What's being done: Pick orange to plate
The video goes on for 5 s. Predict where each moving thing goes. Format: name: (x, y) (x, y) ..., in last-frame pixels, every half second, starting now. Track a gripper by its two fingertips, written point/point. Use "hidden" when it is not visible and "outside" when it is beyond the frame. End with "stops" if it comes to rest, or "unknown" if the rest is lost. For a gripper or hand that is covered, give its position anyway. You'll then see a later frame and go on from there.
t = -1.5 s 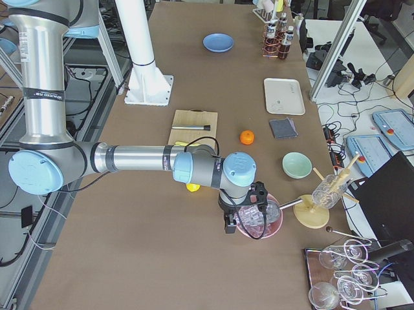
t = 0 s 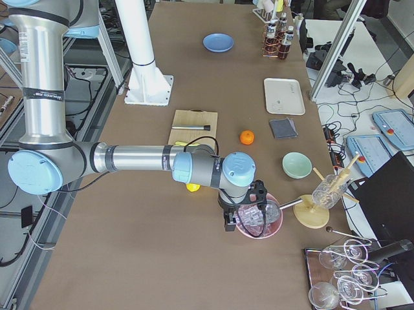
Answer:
blue plate: (218, 43) (218, 43) (218, 43) (218, 43) (218, 43) (218, 43) (218, 43) (218, 43) (222, 43) (229, 44) (229, 69)
robot's left gripper: outside outside outside/(236, 1) (232, 16)/(230, 19) (225, 29)/(223, 32) (222, 36)/(220, 38) (220, 36)/(219, 38) (219, 36)/(218, 37) (219, 35)/(219, 35) (228, 36)/(228, 36) (231, 63)/(231, 63)
robot's right gripper: (225, 201)/(227, 225) (228, 199)/(231, 223) (234, 188)/(238, 211) (236, 172)/(238, 193) (238, 162)/(238, 180) stops

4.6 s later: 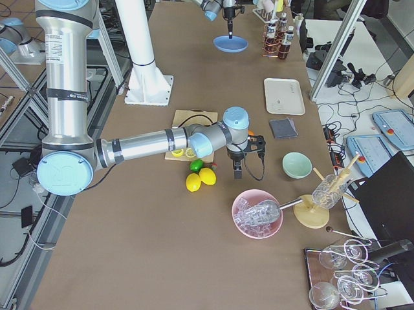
blue plate: (230, 44) (229, 77) (227, 84) (225, 89) stops
orange: (246, 137) (246, 137) hidden hidden hidden hidden hidden (246, 137) (246, 137) (246, 137) (243, 129)
robot's left gripper: (230, 41)/(230, 41) (228, 70)/(228, 70) (224, 81)/(224, 81) (226, 77)/(226, 79) (237, 46)/(236, 49) (241, 12)/(238, 15) outside/(232, 4) outside/(230, 3) stops
robot's right gripper: (237, 159)/(238, 177) (237, 160)/(238, 177) (237, 160)/(238, 178) (239, 153)/(241, 171) (246, 132)/(247, 148) (247, 121)/(248, 135) (248, 124)/(249, 136) (247, 130)/(248, 142) (246, 132)/(246, 145) (245, 133)/(246, 145) (248, 122)/(248, 132)

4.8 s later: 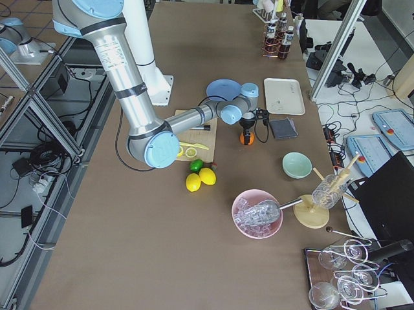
orange: (246, 138) (240, 119) (233, 101) (229, 92) (228, 91) stops
robot's right gripper: (246, 132)/(246, 141) (247, 108)/(245, 117) (233, 91)/(231, 98) (225, 89)/(222, 96) (224, 87)/(221, 94) (228, 81)/(225, 90) (241, 89)/(238, 99) (251, 118)/(253, 131) (245, 157)/(248, 174) (237, 202)/(240, 224) (231, 224)/(235, 247)

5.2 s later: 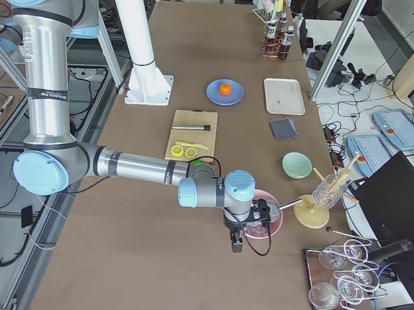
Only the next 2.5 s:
robot's right gripper: (231, 224)/(235, 247) (234, 215)/(236, 238) (234, 212)/(234, 236) (234, 212)/(233, 236) stops

